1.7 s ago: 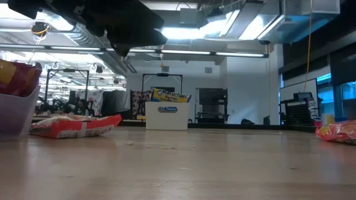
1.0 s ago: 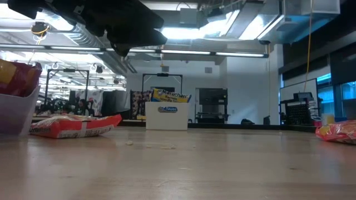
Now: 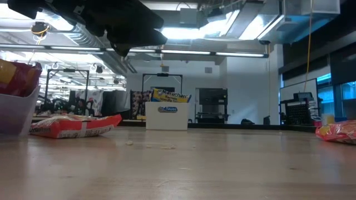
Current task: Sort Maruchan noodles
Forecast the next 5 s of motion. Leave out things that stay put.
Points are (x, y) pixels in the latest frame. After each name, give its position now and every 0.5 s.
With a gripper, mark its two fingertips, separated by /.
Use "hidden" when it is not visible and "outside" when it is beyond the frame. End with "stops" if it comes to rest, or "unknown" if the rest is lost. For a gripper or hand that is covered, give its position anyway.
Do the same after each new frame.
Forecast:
orange chicken ramen packet: (350, 132) (350, 132) (350, 132) (350, 132) (350, 132) (347, 133) (336, 132) (307, 130) (254, 131) (226, 132) (224, 133)
robot's left gripper: (167, 39)/(163, 25) (167, 39)/(164, 25) (167, 39)/(164, 24) (167, 39)/(164, 24) (169, 34)/(167, 18) (172, 29)/(170, 13) (173, 27)/(171, 11) (173, 27)/(171, 11) (173, 27)/(171, 10) (171, 33)/(170, 17) (177, 52)/(178, 28)
robot's right gripper: outside outside outside outside outside outside (349, 129)/(347, 128) (311, 129)/(313, 133) (253, 126)/(254, 132) (220, 71)/(218, 82) (271, 50)/(254, 60)

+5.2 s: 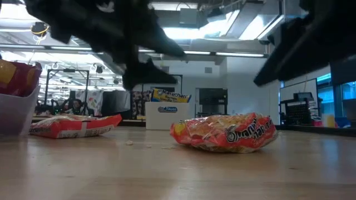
orange chicken ramen packet: (224, 133) (225, 133) (225, 131) (226, 129) (230, 127) (230, 121) (222, 104) (212, 85) (212, 88) (222, 83) (254, 44)
robot's left gripper: (178, 79)/(184, 54) (198, 122)/(210, 103) (202, 128)/(212, 99) (210, 135)/(221, 106) (223, 119)/(227, 106) (224, 117)/(225, 107) (214, 91)/(215, 86) (209, 74)/(210, 74) (210, 73)/(210, 74) (211, 72)/(211, 73) (183, 28)/(178, 22)
robot's right gripper: (274, 66)/(257, 74) (269, 123)/(252, 116) (266, 150)/(249, 136) (261, 148)/(247, 134) (261, 147)/(246, 133) (278, 71)/(257, 75) outside/(227, 1) outside/(208, 30) (220, 57)/(213, 76) (218, 72)/(216, 77) (278, 14)/(273, 19)

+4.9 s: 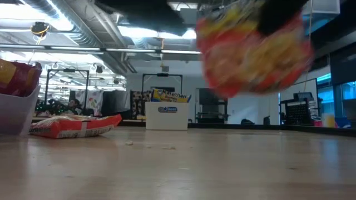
robot's left gripper: (186, 35)/(183, 29) (182, 26)/(177, 18) (187, 24)/(183, 14) (196, 25)/(196, 15) (197, 27)/(197, 17) (197, 28)/(198, 18) (198, 30)/(198, 21) (198, 28)/(197, 18) (198, 28)/(197, 18) (192, 24)/(192, 14) (106, 75)/(108, 74)
robot's right gripper: (255, 32)/(251, 37) outside outside outside outside outside outside outside outside outside (242, 49)/(242, 57)

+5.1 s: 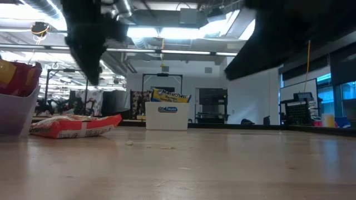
orange chicken ramen packet: (75, 126) (75, 126) (110, 129) (142, 133) (159, 135) (159, 135) (159, 136) (159, 135) (148, 132) (140, 132) (126, 132)
robot's left gripper: (97, 84)/(99, 84) (80, 117)/(82, 117) (114, 138)/(116, 135) (183, 134)/(185, 126) (154, 79)/(151, 73) (127, 119)/(122, 119) (118, 141)/(114, 142) (119, 140)/(115, 140) (121, 137)/(116, 136) (109, 144)/(102, 143) (110, 101)/(102, 93)
robot's right gripper: (227, 64)/(230, 70) (217, 93)/(222, 94) (214, 96)/(219, 97) (216, 82)/(219, 85) (219, 68)/(223, 78) (200, 93)/(215, 113) (187, 116)/(207, 138) (179, 118)/(205, 145) (153, 120)/(180, 155) (146, 72)/(165, 112) (163, 91)/(186, 133)

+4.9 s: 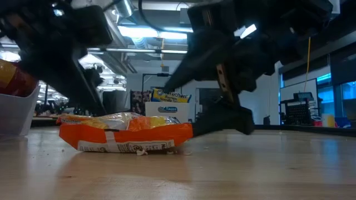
orange chicken ramen packet: (126, 133) (123, 128) (125, 126) (126, 126) (132, 126) (176, 104) (271, 53) hidden hidden hidden hidden
robot's left gripper: (102, 117)/(93, 111) (117, 132)/(111, 131) (115, 141)/(109, 142) (121, 136)/(115, 136) (116, 120)/(108, 117) (101, 100)/(90, 90) (114, 60)/(104, 45) (127, 61)/(121, 48) (138, 63)/(135, 51) (140, 64)/(138, 53) (140, 64)/(138, 53)
robot's right gripper: (158, 82)/(179, 126) (162, 105)/(187, 139) (146, 97)/(171, 137) (127, 104)/(154, 142) (136, 121)/(142, 127) (153, 113)/(153, 114) (257, 28)/(257, 28) outside outside outside outside

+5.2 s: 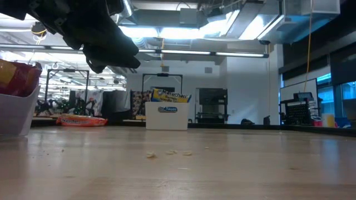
orange chicken ramen packet: (82, 121) (82, 121) (82, 121) (82, 121) (82, 121) (85, 121) (100, 123) (118, 125) (152, 129) (167, 131) (167, 131)
robot's left gripper: (139, 65)/(138, 53) (139, 64)/(137, 52) (126, 49)/(127, 41) (101, 86)/(106, 85) (87, 104)/(93, 105) (85, 118)/(90, 120) (98, 119)/(100, 119) (107, 120)/(107, 119) (138, 132)/(138, 128) (167, 88)/(167, 79) (137, 109)/(135, 108)
robot's right gripper: outside outside (329, 12)/(299, 33) (225, 77)/(229, 89) (212, 97)/(220, 104) (209, 103)/(217, 111) (209, 103)/(216, 110) (211, 102)/(217, 111) (235, 67)/(239, 79) (238, 46)/(241, 64) (206, 72)/(218, 101)

